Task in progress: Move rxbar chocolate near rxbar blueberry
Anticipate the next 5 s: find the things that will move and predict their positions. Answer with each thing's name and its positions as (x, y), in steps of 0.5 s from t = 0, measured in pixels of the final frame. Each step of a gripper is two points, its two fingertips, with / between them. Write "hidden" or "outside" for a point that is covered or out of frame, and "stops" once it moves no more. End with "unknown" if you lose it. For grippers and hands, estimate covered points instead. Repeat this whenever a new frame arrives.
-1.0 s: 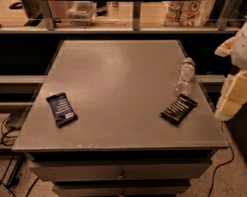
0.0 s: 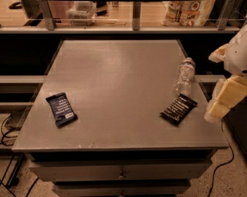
black rxbar chocolate bar: (179, 109) (179, 109) (179, 109) (179, 109) (179, 109) (179, 109) (179, 109) (179, 109) (179, 109) (173, 111) (168, 108)
robot gripper: (211, 119)/(210, 58) (203, 117)/(215, 62) (198, 119)/(211, 66) (189, 123)/(204, 75) (183, 125)/(199, 81) (179, 126)/(196, 83) (171, 128)/(190, 88) (168, 131)/(188, 93) (166, 130)/(186, 97) (166, 122)/(178, 101) (163, 118)/(173, 99)

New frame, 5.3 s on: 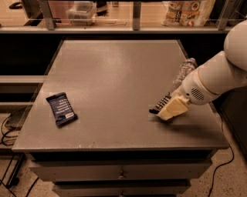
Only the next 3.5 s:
black rxbar chocolate bar: (165, 107) (149, 94) (139, 90) (128, 93) (105, 101) (83, 104) (75, 106) (73, 107)
robot gripper: (161, 116)/(169, 98) (147, 104)/(153, 84) (138, 100)/(143, 80) (127, 103)/(132, 83) (105, 111)/(109, 92) (82, 113)/(87, 94) (69, 113)/(78, 89) (61, 111)/(75, 81)

